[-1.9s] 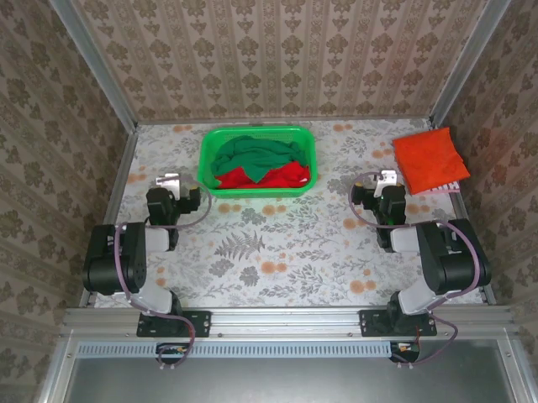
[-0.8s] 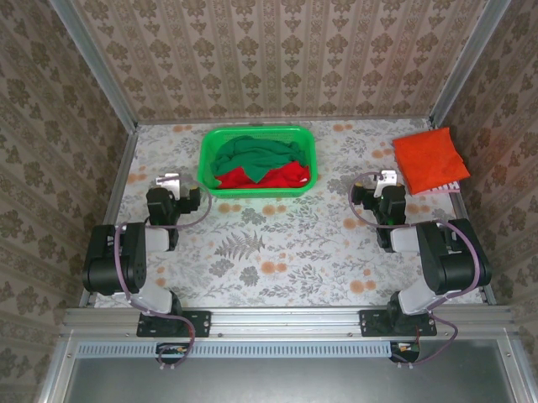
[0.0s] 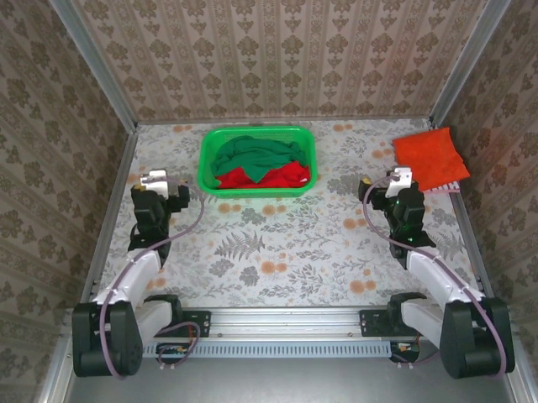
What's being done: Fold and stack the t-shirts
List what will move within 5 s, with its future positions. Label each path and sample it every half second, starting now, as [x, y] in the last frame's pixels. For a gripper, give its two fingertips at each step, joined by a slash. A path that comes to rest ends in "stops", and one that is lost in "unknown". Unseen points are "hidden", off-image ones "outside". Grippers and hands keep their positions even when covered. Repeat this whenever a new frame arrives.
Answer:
green plastic basket: [257, 161] [257, 161] [257, 161] [249, 162] [216, 165] [207, 166] [207, 166] [206, 166] [201, 160] [183, 145] [170, 133]
green t-shirt: [256, 157] [256, 157] [256, 157] [249, 158] [217, 161] [209, 162] [208, 162] [208, 161] [202, 156] [185, 141] [172, 129]
red t-shirt: [262, 174] [262, 174] [262, 174] [255, 175] [221, 179] [213, 181] [213, 181] [212, 180] [207, 173] [188, 156] [175, 143]
robot's left gripper: [146, 184]/[179, 181] [178, 161]/[210, 166] [197, 160]/[226, 160] [183, 173]/[201, 171] [142, 183]/[161, 176] [145, 189]/[167, 167] [195, 215]/[198, 194] [201, 199]/[201, 192] [193, 192]/[193, 189] [170, 175]/[170, 172] [162, 159]/[162, 156]
robot's right gripper: [367, 179]/[399, 179] [347, 179]/[378, 172] [314, 180]/[342, 166] [312, 182]/[339, 168] [309, 183]/[336, 169] [308, 184]/[334, 170] [305, 186]/[330, 172] stops

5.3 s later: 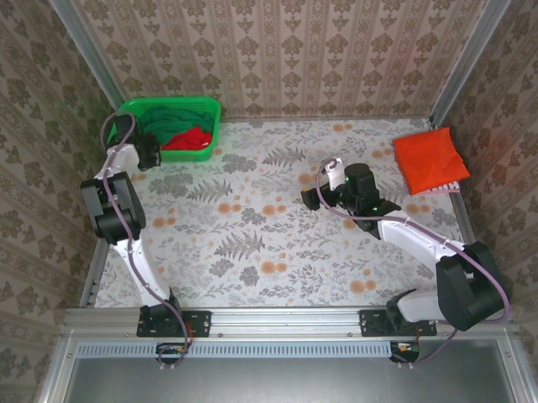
green t-shirt: [168, 125] [168, 129] [168, 131] [168, 130] [168, 128] [167, 125] [168, 131] [169, 136] [169, 135] [169, 130] [169, 111]
robot's left gripper: [159, 155]/[159, 152] [160, 172]/[160, 156] [146, 159]/[153, 133] [159, 143]/[165, 121] [165, 127]/[165, 127] [150, 91]/[150, 91] [160, 136]/[162, 125] [160, 131]/[166, 108] [171, 145]/[174, 131] [170, 121]/[170, 120] [154, 63]/[154, 63]

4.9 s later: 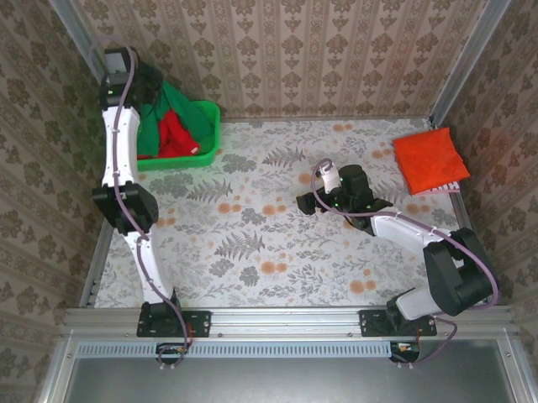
green t-shirt: [169, 116] [169, 99] [207, 127] [248, 158] [275, 178] [274, 178] [273, 179] [275, 170] [258, 113] [285, 157] [292, 171]
robot's left gripper: [159, 79]/[160, 79] [137, 43]/[137, 43] [195, 15]/[195, 14] [251, 77]/[251, 77] [253, 159]/[253, 159] [252, 161]/[252, 161] [250, 157]/[251, 157] [243, 130]/[243, 130] [221, 58]/[221, 58] [261, 152]/[261, 151] [284, 176]/[287, 173]
robot's right gripper: [299, 196]/[322, 184] [299, 196]/[322, 184] [297, 195]/[319, 182] [302, 200]/[325, 188] [312, 202]/[338, 193] [285, 203]/[305, 194] [297, 197]/[297, 197] [333, 149]/[333, 149] [354, 83]/[354, 83] [368, 134]/[368, 134] [365, 163]/[365, 163]

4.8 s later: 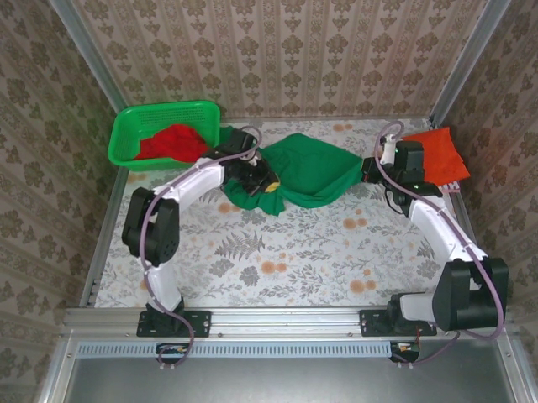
green t-shirt: [292, 171] [292, 170] [290, 169] [290, 169] [291, 170] [293, 171] [296, 173] [295, 186] [295, 186] [294, 185] [291, 181]
robot's left gripper: [276, 186]/[277, 185] [284, 180]/[303, 162] [257, 206]/[275, 193] [265, 209]/[278, 199] [270, 209]/[273, 206] [265, 178]/[265, 177] [260, 202]/[260, 202] [266, 236]/[292, 226] [239, 216]/[250, 207] [252, 205]/[256, 200] [227, 190]/[232, 186]
robot's right gripper: [366, 162]/[366, 162] [368, 157]/[368, 157] [368, 158]/[368, 158] [367, 164]/[367, 164] [367, 166]/[367, 166] [378, 153]/[379, 153] [390, 160]/[390, 160] [389, 179]/[389, 179] [386, 181]/[386, 181] [384, 190]/[384, 190] [384, 197]/[384, 197]

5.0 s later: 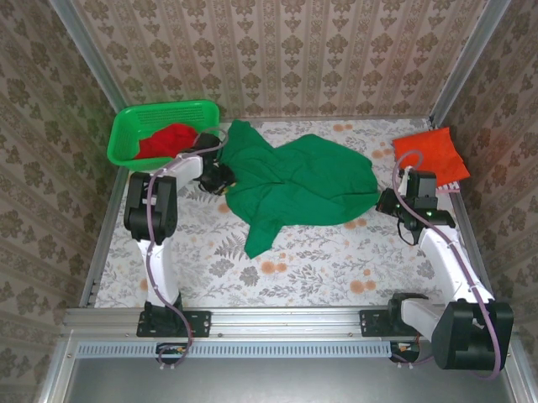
green t-shirt: [291, 181] [291, 181] [291, 181] [291, 181] [292, 183] [289, 187] [286, 192] stops
robot's left gripper: [228, 190]/[233, 186] [222, 199]/[237, 189] [241, 224]/[249, 218] [244, 221]/[249, 217] [237, 220]/[237, 220] [220, 223]/[220, 223] [201, 234]/[213, 221] [218, 263]/[229, 251] [222, 259]/[229, 251] [225, 259]/[232, 252] [229, 258]/[236, 250]
robot's right gripper: [384, 197]/[384, 197] [383, 198]/[383, 199] [382, 200]/[382, 200] [381, 202]/[381, 202] [379, 204]/[402, 215] [377, 205]/[400, 218] [371, 208]/[393, 221] [367, 209]/[389, 222] stops

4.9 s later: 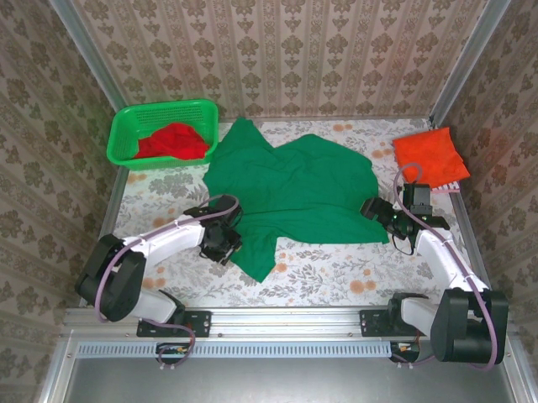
green t-shirt: [286, 192] [286, 193] [287, 195] [285, 196] [284, 198] [284, 198] [284, 198] [285, 192] [286, 185] [302, 171] [314, 157]
robot's left gripper: [229, 258]/[235, 250] [230, 261]/[234, 256] [230, 259]/[230, 259] [222, 251]/[223, 251] [213, 254]/[213, 253] [211, 254]/[211, 254] [211, 255]/[211, 255] [212, 255]/[212, 255] [211, 244]/[212, 244] [197, 167]/[197, 167] [179, 103]/[179, 103]
robot's right gripper: [366, 209]/[387, 222] [366, 209]/[387, 222] [380, 221]/[396, 234] [365, 227]/[376, 244] [377, 221]/[384, 235] [387, 215]/[393, 226] [375, 231]/[380, 247] [379, 233]/[381, 239] [385, 226]/[385, 226] [423, 159]/[423, 160] [454, 100]/[454, 100]

